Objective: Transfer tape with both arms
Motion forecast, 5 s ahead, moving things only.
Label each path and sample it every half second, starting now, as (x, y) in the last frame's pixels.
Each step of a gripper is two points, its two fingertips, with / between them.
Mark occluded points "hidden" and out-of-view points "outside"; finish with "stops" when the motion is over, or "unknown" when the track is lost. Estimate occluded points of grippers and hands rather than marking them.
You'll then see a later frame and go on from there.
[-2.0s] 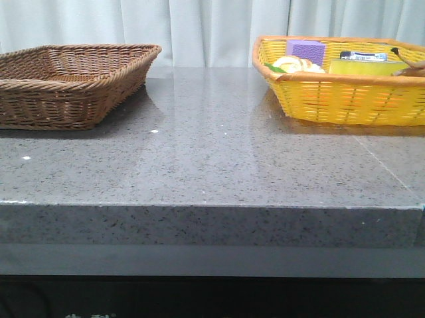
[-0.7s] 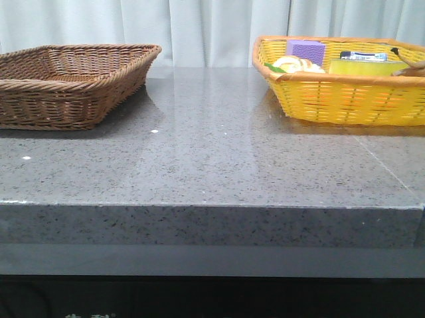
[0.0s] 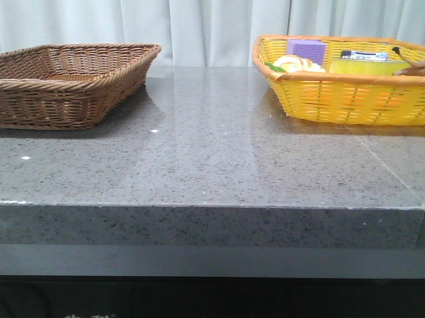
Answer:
yellow tape roll: (369, 77) (369, 77) (369, 77) (369, 77) (369, 77) (369, 77) (370, 72) (371, 45) hidden (206, 74) (188, 134)
robot's right gripper: outside outside outside outside outside (383, 51)/(424, 62) (388, 69)/(404, 73) (397, 21)/(412, 25) outside (215, 65)/(232, 66) (202, 96)/(227, 96)

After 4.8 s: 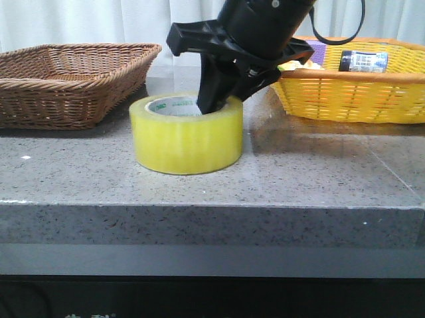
yellow tape roll: (187, 133) (189, 134) (189, 134) (189, 134) (189, 134) (189, 134) (189, 134) (189, 134) (193, 134) (203, 78) (126, 21)
robot's left gripper: outside outside outside outside outside outside (77, 78)/(134, 64) (134, 118)/(182, 106) (150, 126)/(169, 121) (153, 94)/(169, 90) outside
robot's right gripper: (207, 103)/(226, 103) (205, 33)/(231, 37) outside outside outside stops

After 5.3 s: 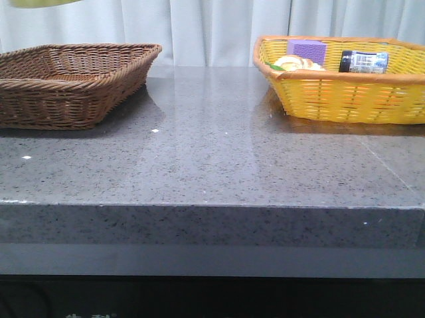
yellow tape roll: (45, 0) (51, 47) (54, 76) stops
robot's left gripper: outside (15, 52)/(29, 50) (10, 54)/(35, 52) (11, 20)/(12, 20) outside outside stops

